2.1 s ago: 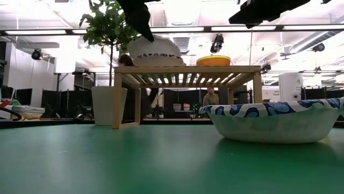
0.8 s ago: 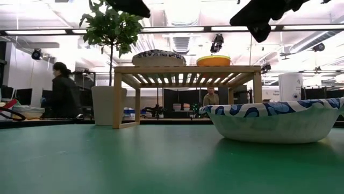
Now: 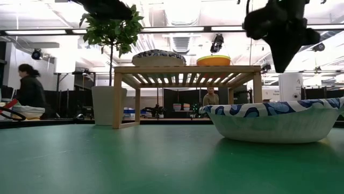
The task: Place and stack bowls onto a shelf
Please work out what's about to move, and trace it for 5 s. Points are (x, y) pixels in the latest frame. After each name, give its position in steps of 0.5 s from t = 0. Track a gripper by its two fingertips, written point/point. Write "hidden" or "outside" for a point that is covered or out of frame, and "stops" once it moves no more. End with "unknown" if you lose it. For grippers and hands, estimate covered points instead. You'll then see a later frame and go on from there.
yellow plastic bowl: hidden hidden hidden hidden hidden (264, 80) (236, 47) (214, 27) (217, 46) (214, 53) (213, 58)
robot's left gripper: (131, 17)/(130, 14) (128, 24)/(127, 21) stops
robot's right gripper: (279, 73)/(279, 73) (265, 96)/(272, 95) (261, 111)/(267, 109) (264, 119)/(267, 117) (267, 116)/(267, 116) (253, 61)/(253, 61) outside (211, 26)/(211, 26) (213, 44)/(213, 44) (210, 46)/(211, 46) (209, 40)/(211, 40)

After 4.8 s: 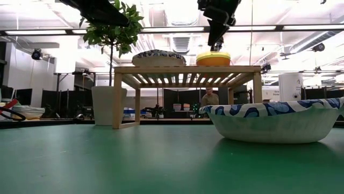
blue-patterned paper bowl: (274, 121) (274, 121) (274, 121) (274, 121) (274, 121) (274, 121) (274, 121) (274, 119) (229, 79) (169, 20) (169, 34)
robot's left gripper: (128, 24)/(127, 22) (127, 25)/(127, 22) (127, 25)/(127, 22) (127, 25)/(127, 22) (126, 27)/(126, 24) (126, 28)/(125, 25) (126, 28)/(125, 25) (126, 28)/(125, 25) (126, 28)/(125, 25) (115, 3)/outside outside
robot's right gripper: (210, 45)/(211, 45) (211, 26)/(212, 27) (220, 15)/(219, 18) (250, 69)/(248, 70) (258, 99)/(255, 99) (253, 103)/(252, 103) (254, 106)/(252, 105) (254, 116)/(254, 116) (211, 55)/(211, 55) (182, 13)/(182, 13) (187, 29)/(187, 29)

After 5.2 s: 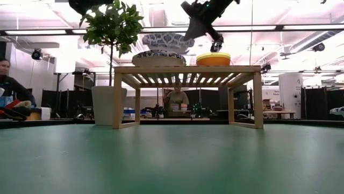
blue-patterned paper bowl: (168, 43) (162, 54) stops
robot's left gripper: outside (112, 0)/outside (112, 0)/outside (112, 1)/outside (112, 1)/outside (109, 7)/(107, 2) (112, 19)/(110, 13) (84, 57)/(86, 48) (3, 64)/(10, 56) outside outside
robot's right gripper: (185, 39)/(186, 39) (180, 45)/(183, 48) (181, 43)/(184, 45) (180, 54)/(180, 54) (179, 55)/(181, 56) (178, 39)/(181, 41) (192, 18)/(192, 20) (221, 13)/(220, 15) (224, 13)/(224, 15) (224, 15)/(223, 17) (228, 23)/(227, 25)

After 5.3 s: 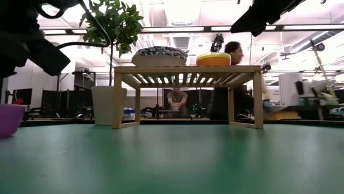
pink plastic bowl: (6, 120) (99, 59) (178, 11) (199, 9) (205, 27) (211, 43) (213, 50) (213, 54) stops
robot's left gripper: outside (78, 36)/(78, 36) outside (196, 1)/(196, 1) (206, 19)/(206, 19) (213, 39)/(213, 39) (213, 39)/(213, 39) (210, 34)/(212, 34) (203, 27)/(206, 26) (199, 14)/(200, 12) (168, 5)/(169, 0)
robot's right gripper: (231, 28)/(230, 30) (236, 26)/(235, 28) (250, 20)/(248, 22) (255, 10)/(253, 12) (254, 9)/(252, 11) (254, 10)/(252, 12) (255, 11)/(253, 13) (255, 11)/(253, 13) (254, 10)/(252, 12) (253, 16)/(251, 19) (263, 6)/(262, 11)

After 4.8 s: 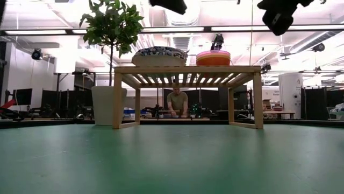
blue-patterned paper bowl: hidden hidden hidden hidden (282, 72) (198, 19) (182, 27) (165, 36) (161, 47) (160, 50) (160, 50)
robot's left gripper: (184, 13)/(185, 10) outside outside outside outside outside outside outside outside outside outside
robot's right gripper: outside/(259, 4) (291, 48)/(292, 51) outside outside (305, 29)/(305, 29) outside outside (164, 24)/(165, 24) (161, 35)/(164, 34) (161, 17)/(164, 17) (149, 26)/(149, 26)

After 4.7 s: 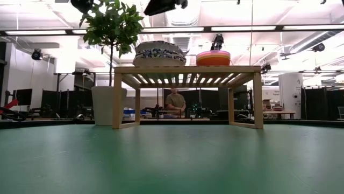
robot's left gripper: outside outside outside outside (84, 7)/(80, 1) (80, 18)/(77, 12) (82, 31)/(80, 26) (85, 46)/(83, 40) (86, 50)/(84, 45) (87, 53)/(86, 49) (87, 52)/(86, 48)
robot's right gripper: (149, 14)/(152, 14) (150, 36)/(150, 36) (153, 37)/(153, 37) (196, 7)/(196, 7) (234, 17)/(234, 17) (252, 24)/(252, 24) (266, 32)/(266, 32) (271, 38)/(271, 38) (273, 38)/(273, 39) (270, 53)/(270, 53) (270, 53)/(270, 53)

